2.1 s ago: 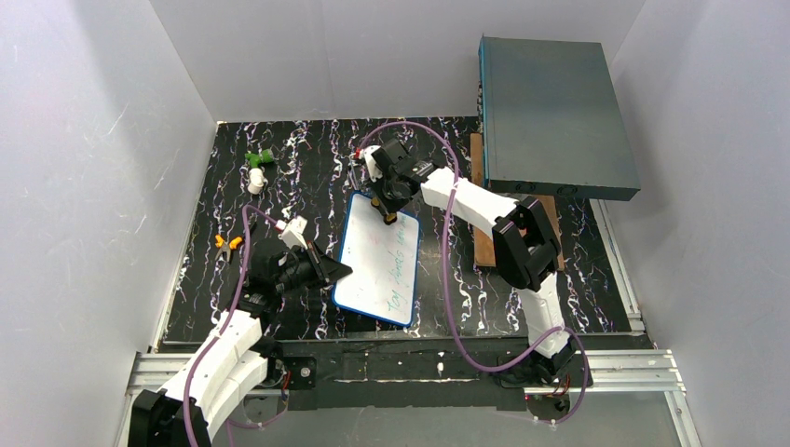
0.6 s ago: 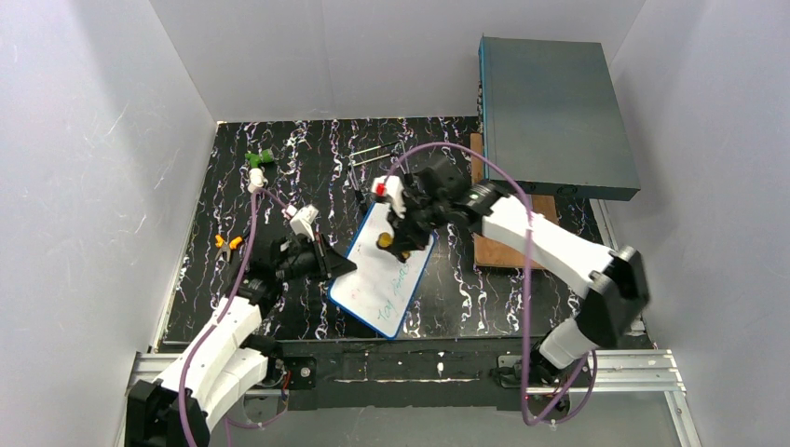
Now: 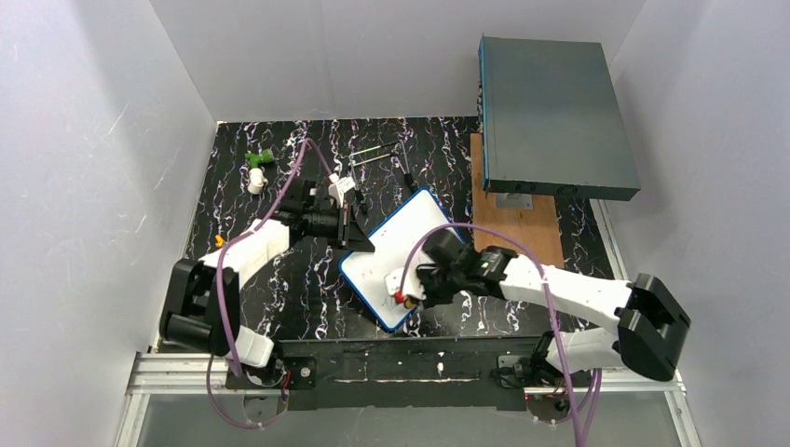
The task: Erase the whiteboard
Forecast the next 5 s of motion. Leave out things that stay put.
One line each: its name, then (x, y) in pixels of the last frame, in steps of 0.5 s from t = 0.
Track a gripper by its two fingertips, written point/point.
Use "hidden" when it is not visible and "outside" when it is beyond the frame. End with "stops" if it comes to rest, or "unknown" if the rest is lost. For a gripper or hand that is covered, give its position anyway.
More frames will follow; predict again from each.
robot's right gripper: (418, 300)/(417, 300) (393, 272)/(392, 271) (406, 313)/(405, 312) (398, 285)/(398, 284) (397, 309)/(396, 309) (395, 288)/(395, 288) (399, 302)/(399, 302) (409, 281)/(409, 281) (410, 303)/(409, 302) (414, 284)/(414, 283) (417, 284)/(417, 284)

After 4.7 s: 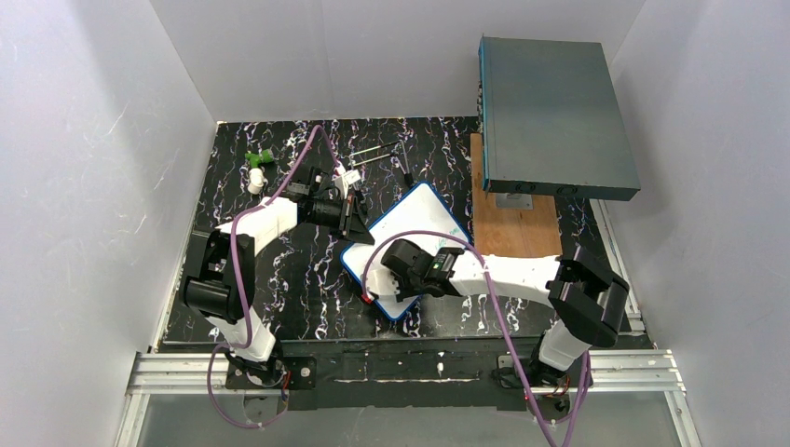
blue-framed whiteboard: (407, 252) (406, 255) (406, 257) (406, 257) (406, 258) (406, 257) (407, 252) (392, 255) (377, 258) stops
yellow and black eraser: hidden hidden hidden hidden hidden hidden hidden hidden (401, 299) (396, 293) (388, 285)
robot's left gripper: (375, 243)/(375, 243) (376, 247)/(376, 247) (376, 248)/(376, 248) (376, 248)/(376, 248) (376, 249)/(376, 249) (376, 244)/(376, 244) (375, 242)/(375, 242) (373, 254)/(373, 254) (353, 271)/(353, 271) (343, 267)/(343, 267) (342, 265)/(342, 265)
robot's right gripper: (417, 276)/(417, 275) (418, 293)/(418, 292) (419, 303)/(419, 303) (413, 308)/(413, 307) (396, 318)/(396, 317) (404, 300)/(404, 299) (426, 269)/(426, 269) (425, 265)/(425, 264) (416, 268)/(416, 267) (398, 299)/(398, 299) (388, 276)/(388, 276)

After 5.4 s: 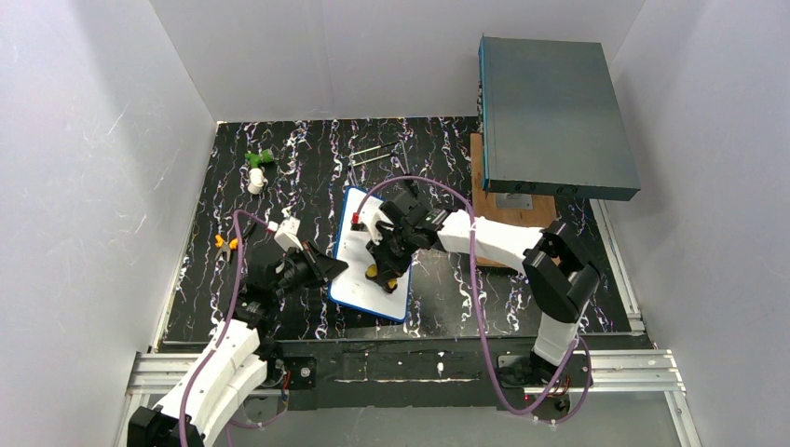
yellow and black eraser: (381, 278) (403, 272) (412, 283) (420, 290) (424, 279) (420, 265) (414, 272) (424, 266) (420, 265) (421, 261) (409, 263)
robot's right gripper: (381, 279)/(381, 278) (402, 274)/(402, 273) (412, 286)/(412, 285) (422, 292)/(422, 291) (437, 256)/(437, 255) (413, 267)/(414, 267) (418, 265)/(419, 265) (421, 269)/(421, 268) (417, 266)/(417, 266) (420, 262)/(420, 262) (412, 256)/(412, 256)

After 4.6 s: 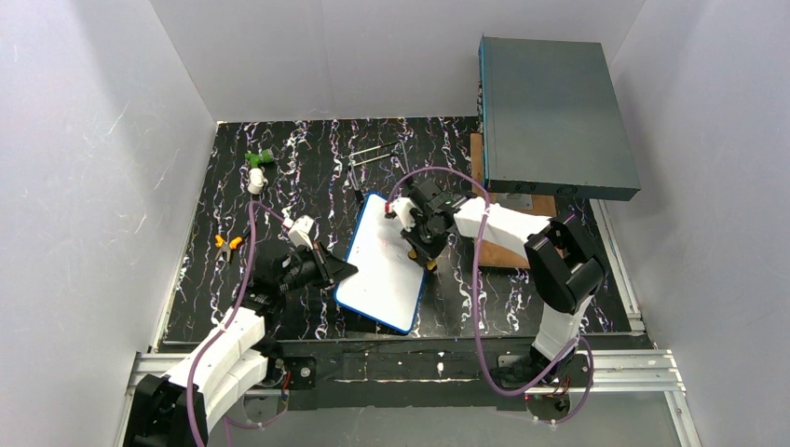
yellow and black eraser: (422, 261) (408, 262) (418, 254) (417, 262) (422, 262) (426, 249) (428, 256) (426, 260) (430, 266) (430, 284) (427, 285)
robot's right gripper: (420, 262)/(420, 261) (411, 257)/(411, 257) (409, 263)/(410, 263) (419, 262)/(419, 262) (421, 264)/(421, 263) (424, 242)/(425, 242) (426, 264)/(427, 264) (421, 243)/(421, 242) (434, 277)/(434, 277) (431, 284)/(431, 283) (447, 260)/(447, 260)

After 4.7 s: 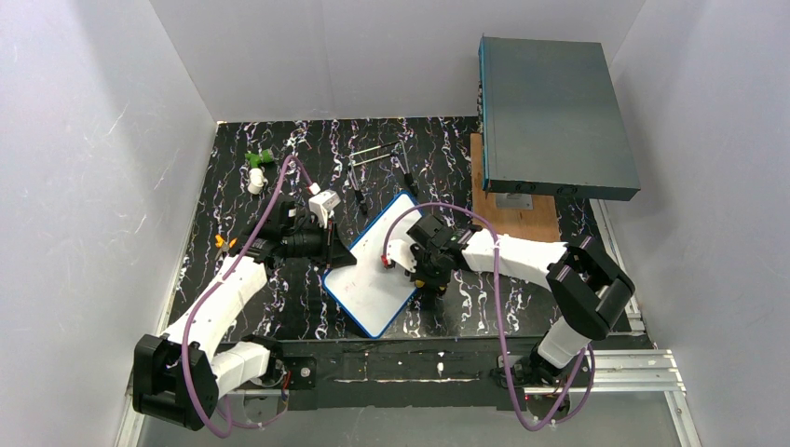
blue-framed whiteboard: (386, 264) (386, 264) (385, 264) (385, 264) (385, 264) (386, 265) (396, 279) (397, 276) stops
yellow and black eraser: (430, 285) (426, 285) (422, 284) hidden hidden (430, 281) (449, 268) hidden hidden hidden hidden
robot's right gripper: (431, 283)/(431, 282) (447, 261)/(447, 260) (420, 292)/(420, 292) (447, 258)/(447, 257) (434, 267)/(434, 266) (429, 281)/(429, 280) (435, 269)/(435, 269) (452, 275)/(452, 274) (453, 267)/(454, 266) (439, 273)/(439, 272) (448, 261)/(448, 260)

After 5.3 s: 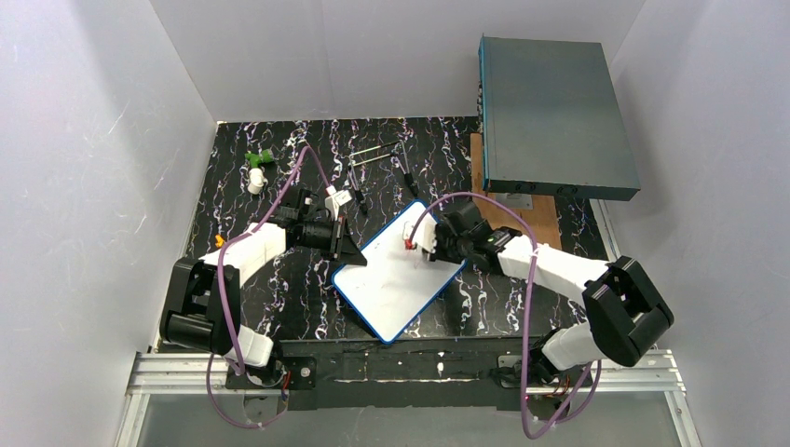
robot's right gripper: (437, 249)/(438, 248) (443, 280)/(443, 279) (457, 251)/(457, 250) (438, 261)/(438, 260) (462, 246)/(462, 246) (454, 265)/(454, 265) (456, 251)/(457, 250) (465, 247)/(465, 246) (458, 260)/(459, 260) (469, 246)/(469, 246) (473, 263)/(473, 263)

